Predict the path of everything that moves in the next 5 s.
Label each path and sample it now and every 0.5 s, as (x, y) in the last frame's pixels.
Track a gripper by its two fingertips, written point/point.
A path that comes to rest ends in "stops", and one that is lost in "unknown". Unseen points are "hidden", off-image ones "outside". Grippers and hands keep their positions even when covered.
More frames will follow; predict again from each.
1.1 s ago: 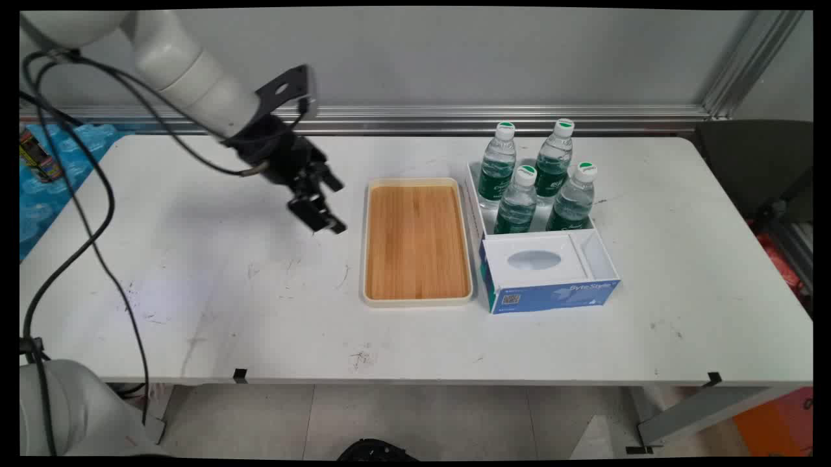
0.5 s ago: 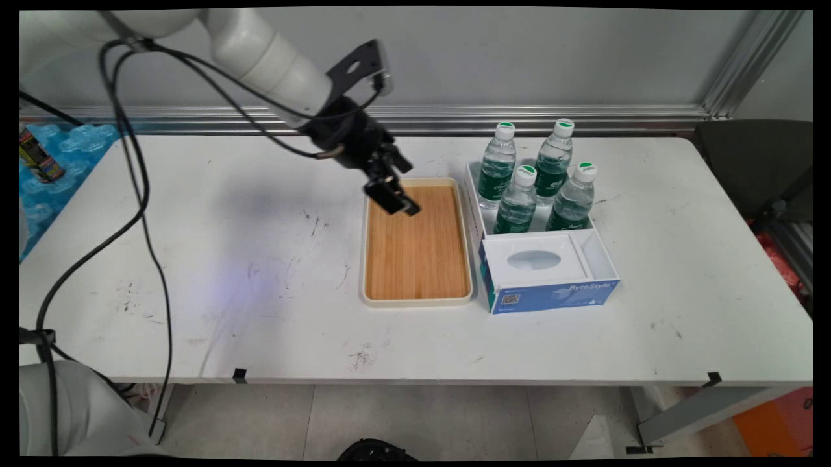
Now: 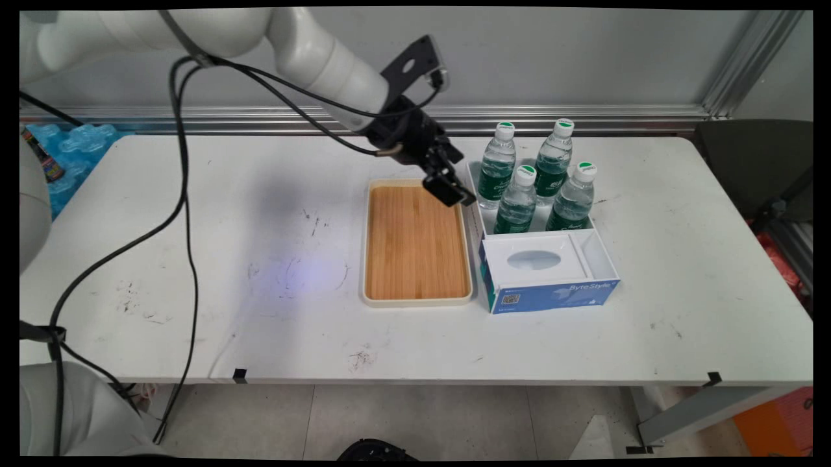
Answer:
water bottle with green label: (515, 211) (515, 211) (515, 211) (515, 211) (516, 210) (517, 210) (519, 197) (523, 178) (504, 162) (468, 172) (442, 195)
black robot gripper: (470, 201)/(460, 157) (493, 202)/(481, 160) (517, 203)/(502, 163) (530, 208)/(515, 169) (533, 208)/(522, 181) (534, 208)/(523, 184) (537, 194)/(526, 170) (541, 174)/(529, 149) (524, 159)/(512, 132) (486, 172)/(476, 144) (458, 195)/(451, 169)

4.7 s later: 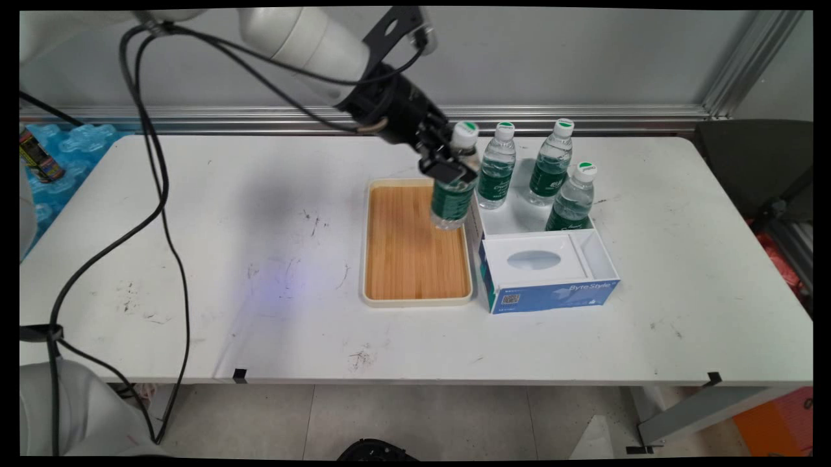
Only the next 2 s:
water bottle with green label: (456, 178) (435, 204) (439, 214) (448, 220) (456, 226)
black robot gripper: (473, 178)/(464, 150) (451, 204)/(444, 179) (453, 215)/(447, 190) (462, 223)/(455, 198) (469, 230)/(462, 205)

